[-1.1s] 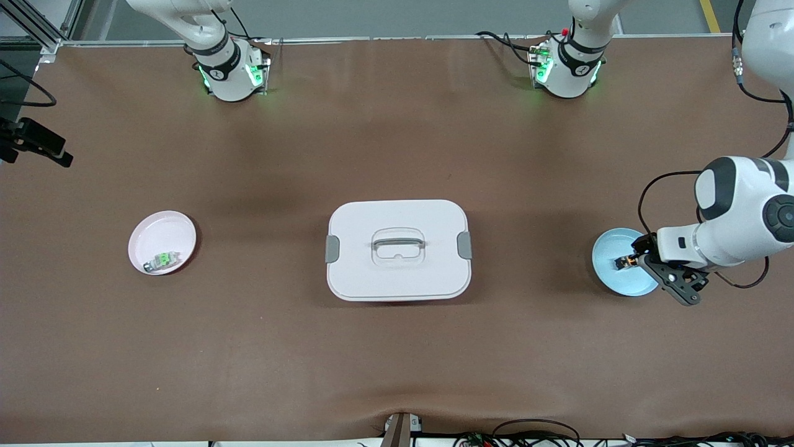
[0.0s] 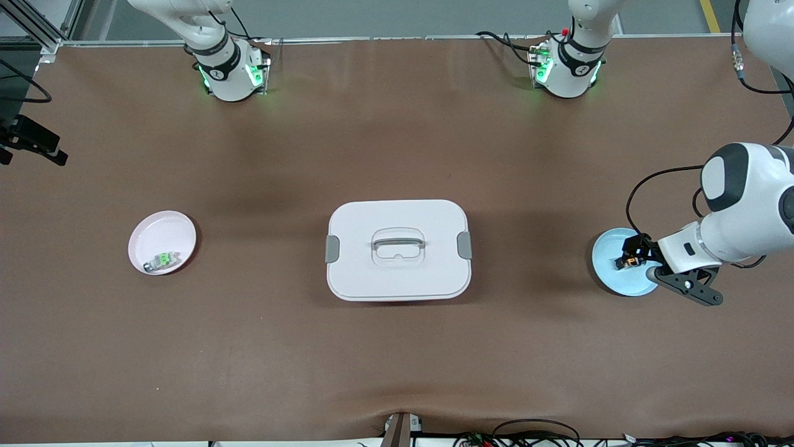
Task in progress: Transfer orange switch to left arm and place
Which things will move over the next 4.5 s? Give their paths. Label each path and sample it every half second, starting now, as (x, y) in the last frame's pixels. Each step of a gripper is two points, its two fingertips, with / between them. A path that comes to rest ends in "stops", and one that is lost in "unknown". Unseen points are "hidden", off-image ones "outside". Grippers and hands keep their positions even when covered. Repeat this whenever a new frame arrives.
robot's left gripper: (631, 259)/(667, 281) (623, 256)/(660, 272) (623, 256)/(660, 272) (621, 255)/(658, 267) (629, 237)/(672, 239) (645, 197)/(694, 193) (660, 185)/(712, 184) (659, 166)/(712, 166) (668, 160)/(720, 159) (675, 160)/(730, 158)

